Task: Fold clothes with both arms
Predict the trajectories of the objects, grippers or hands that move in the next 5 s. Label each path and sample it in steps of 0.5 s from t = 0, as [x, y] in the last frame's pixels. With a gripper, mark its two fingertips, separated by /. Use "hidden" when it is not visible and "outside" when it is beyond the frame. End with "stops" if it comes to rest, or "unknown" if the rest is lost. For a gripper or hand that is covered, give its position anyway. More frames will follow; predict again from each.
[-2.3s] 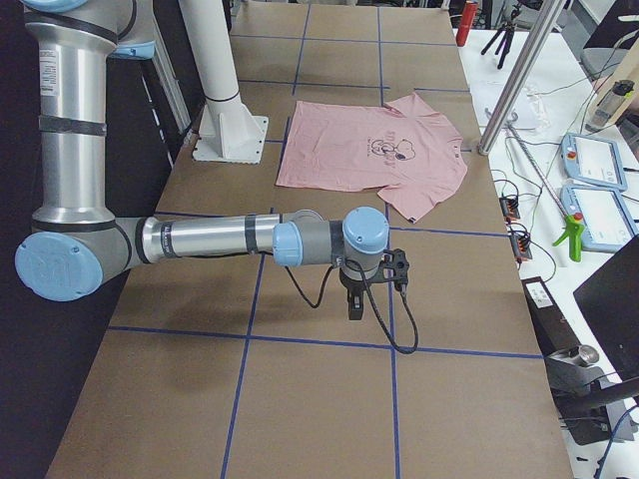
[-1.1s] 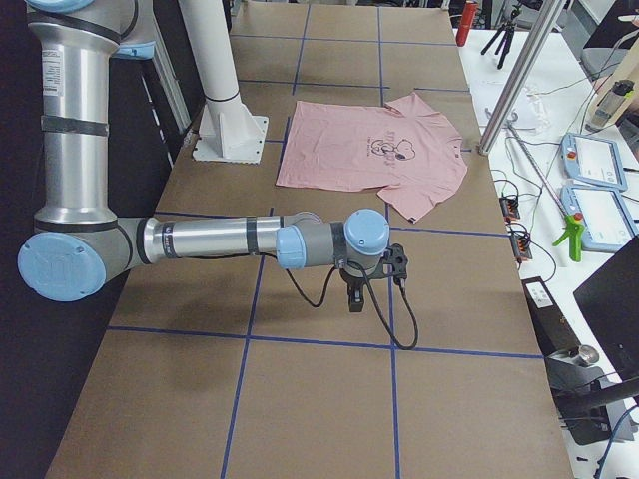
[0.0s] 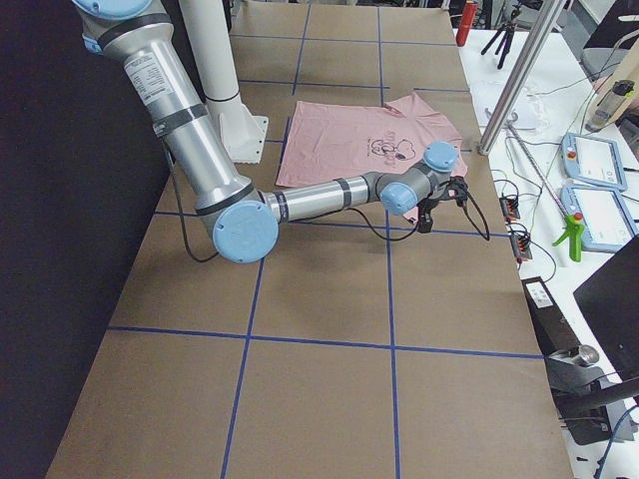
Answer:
robot's left gripper: outside outside outside outside outside outside outside outside [389, 45]/[388, 51] [413, 79]/[412, 88] [416, 93]/[415, 99]
robot's right gripper: [416, 206]/[420, 231] [421, 202]/[421, 222] [420, 209]/[418, 224] [417, 215]/[416, 226] [416, 217]/[416, 217] [421, 189]/[421, 189] [421, 169]/[421, 171] [421, 147]/[418, 161] [409, 140]/[407, 159] [395, 146]/[393, 167] [394, 148]/[392, 169]

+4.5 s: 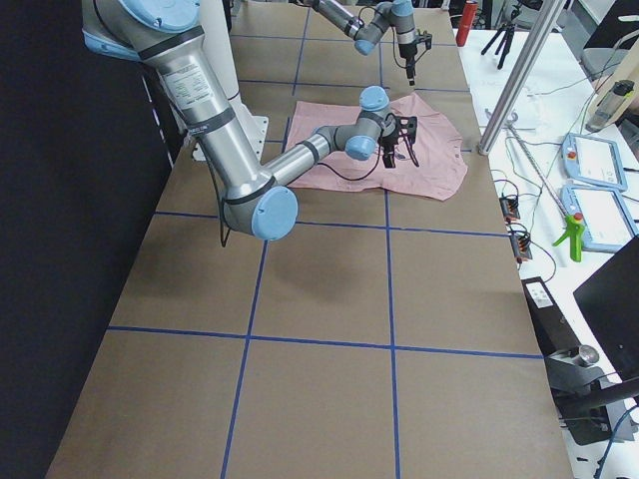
robot's left gripper: [413, 80]/[412, 88] [416, 93]/[415, 99] [415, 98]/[415, 98] [415, 104]/[415, 104] [425, 116]/[425, 116] [420, 119]/[420, 120] [393, 104]/[392, 107] [372, 93]/[372, 94] stops
robot's right gripper: [395, 146]/[393, 167] [394, 148]/[392, 169] [394, 147]/[391, 168] [394, 148]/[392, 169] [394, 149]/[391, 170] [393, 148]/[390, 169] [367, 144]/[359, 165] [317, 147]/[305, 165] [292, 158]/[279, 170] [287, 171]/[277, 180] [287, 177]/[276, 185]

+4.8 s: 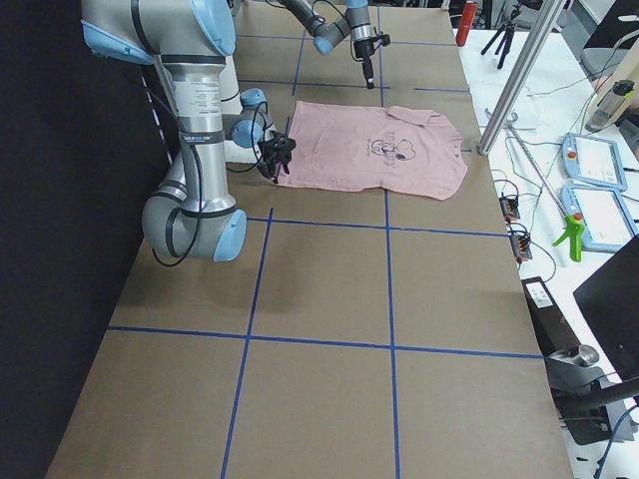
robot's left gripper: [370, 92]/[372, 92] [370, 91]/[372, 92] [370, 92]/[371, 92] [370, 90]/[372, 91] [343, 83]/[345, 85] [311, 95]/[314, 101] [303, 98]/[307, 105] [300, 101]/[303, 108] [300, 104]/[302, 107] [296, 101]/[296, 102] [281, 92]/[281, 92]
robot's right gripper: [287, 175]/[277, 184] [286, 179]/[277, 187] [284, 182]/[276, 188] [279, 181]/[278, 181] [281, 173]/[280, 173] [283, 172]/[283, 173] [285, 171]/[285, 171] [285, 171]/[285, 171] [285, 170]/[285, 170] [285, 169]/[284, 170] [278, 162]/[278, 162]

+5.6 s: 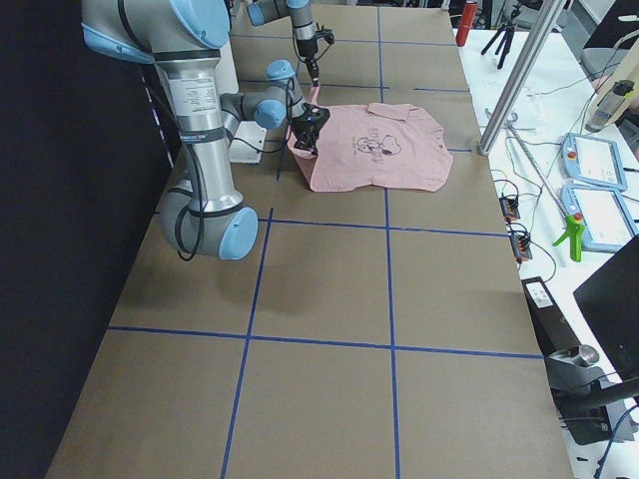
pink printed T-shirt: [371, 146] [393, 146] [398, 146] [400, 146] [400, 146] [400, 146] [400, 146] [400, 146] [400, 146] [400, 147] [379, 155]
robot's left gripper: [339, 90]/[339, 90] [391, 94]/[391, 94] [407, 99]/[407, 99] [411, 100]/[411, 101] [412, 101]/[412, 101] [411, 99]/[412, 101] [408, 95]/[410, 97] stops
robot's right gripper: [338, 158]/[337, 158] [397, 169]/[397, 170] [425, 178]/[424, 178] [435, 179]/[435, 179] [436, 176]/[435, 179] [423, 162]/[417, 179] [376, 164]/[366, 183] [367, 175]/[360, 186] [363, 183]/[361, 186] [358, 184]/[357, 184] [335, 165]/[335, 165]

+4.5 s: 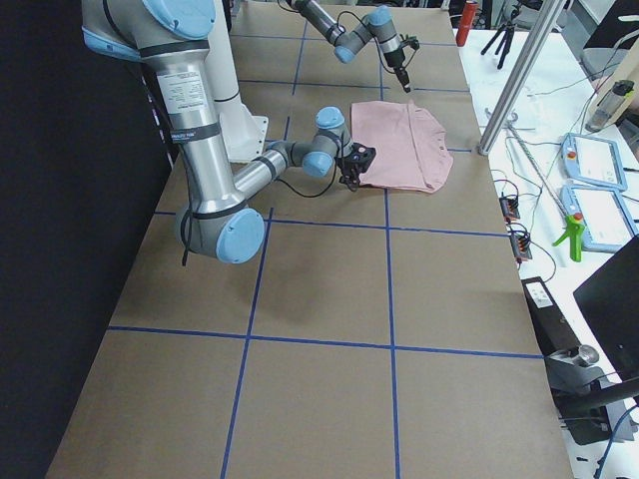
pink printed T-shirt: [400, 147] [379, 155] [358, 163] [340, 168] [324, 170] [309, 172] stops
robot's left gripper: [407, 93]/[408, 95] [407, 93]/[408, 95] [406, 93]/[408, 95] [405, 92]/[407, 94] [395, 93]/[397, 94] [365, 92]/[368, 94] [335, 111]/[339, 114] [324, 116]/[329, 121] [321, 118]/[325, 123] stops
robot's right gripper: [357, 183]/[357, 183] [335, 164]/[335, 164] [293, 157]/[293, 157] [235, 152]/[234, 153] [238, 148]/[226, 164] [311, 148]/[296, 169] [363, 163]/[351, 187] [374, 167]/[362, 190] [374, 168]/[362, 192] stops

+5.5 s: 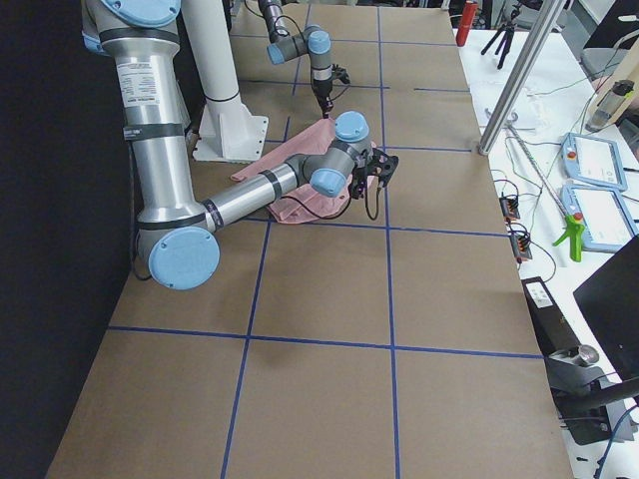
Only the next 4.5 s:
pink printed T-shirt: [310, 171] [332, 154] [359, 146] [364, 145] stops
robot's left gripper: [326, 119]/[326, 119] [366, 105]/[366, 106] [412, 112]/[412, 112] [417, 106]/[420, 109] [401, 100]/[404, 102] stops
robot's right gripper: [374, 173]/[362, 196] [374, 172]/[361, 195] [374, 172]/[361, 195] [362, 163]/[350, 185] [332, 148]/[319, 165] [313, 144]/[300, 159] [311, 149]/[300, 163] [310, 153]/[300, 164] [310, 154]/[301, 164] [309, 156]/[305, 161]

